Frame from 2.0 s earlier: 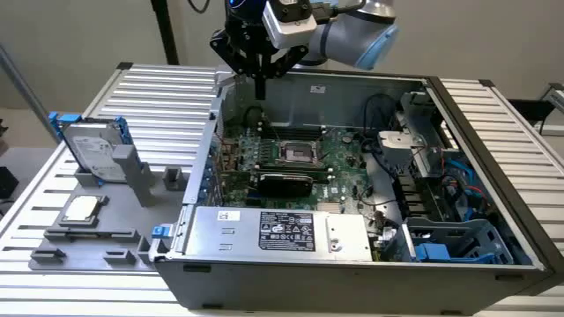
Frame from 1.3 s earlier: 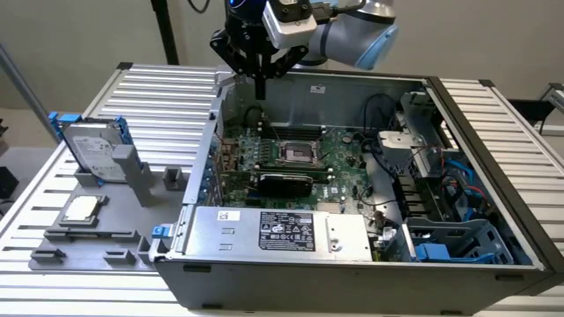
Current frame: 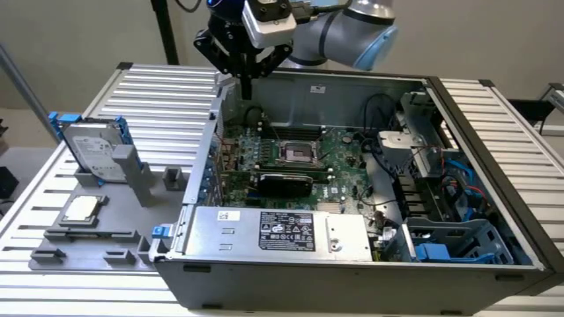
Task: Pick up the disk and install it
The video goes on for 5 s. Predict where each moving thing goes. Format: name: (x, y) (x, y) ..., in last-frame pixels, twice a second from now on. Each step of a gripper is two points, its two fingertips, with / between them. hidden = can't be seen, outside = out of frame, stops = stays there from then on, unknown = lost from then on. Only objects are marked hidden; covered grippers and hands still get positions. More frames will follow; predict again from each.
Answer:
gripper: (252, 95)/(252, 95) (238, 94)/(237, 94) (222, 94)/(222, 94) (207, 93)/(207, 93) (192, 92)/(192, 92) (177, 92)/(176, 92) (161, 91)/(161, 91) (146, 90)/(146, 90) (131, 89)/(130, 89) (115, 89)/(115, 89) (100, 88)/(99, 88)

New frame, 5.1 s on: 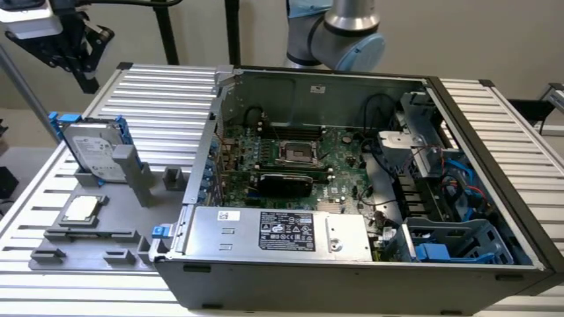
gripper: (97, 88)/(96, 88) (82, 87)/(81, 87) (66, 86)/(66, 86) (54, 84)/(53, 84) stops

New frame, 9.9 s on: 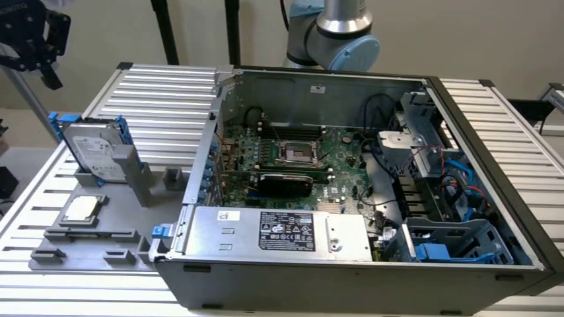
gripper: (56, 83)/(56, 83) (56, 84)/(55, 84) (55, 84)/(54, 85) (53, 85)/(53, 86) (52, 86)/(52, 86) (53, 88)/(53, 88) (56, 89)/(56, 90) (59, 91)/(59, 92) (60, 94)/(60, 94) (64, 94)/(57, 101) (67, 93)/(54, 110)

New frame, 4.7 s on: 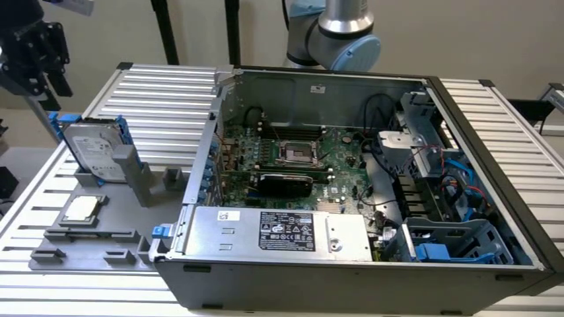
gripper: (64, 94)/(56, 104) (67, 95)/(54, 112) (70, 100)/(56, 120) (74, 104)/(60, 124) (77, 107)/(64, 127) (80, 109)/(67, 129) (81, 113)/(69, 133) (83, 117)/(71, 137) (85, 121)/(73, 141) stops

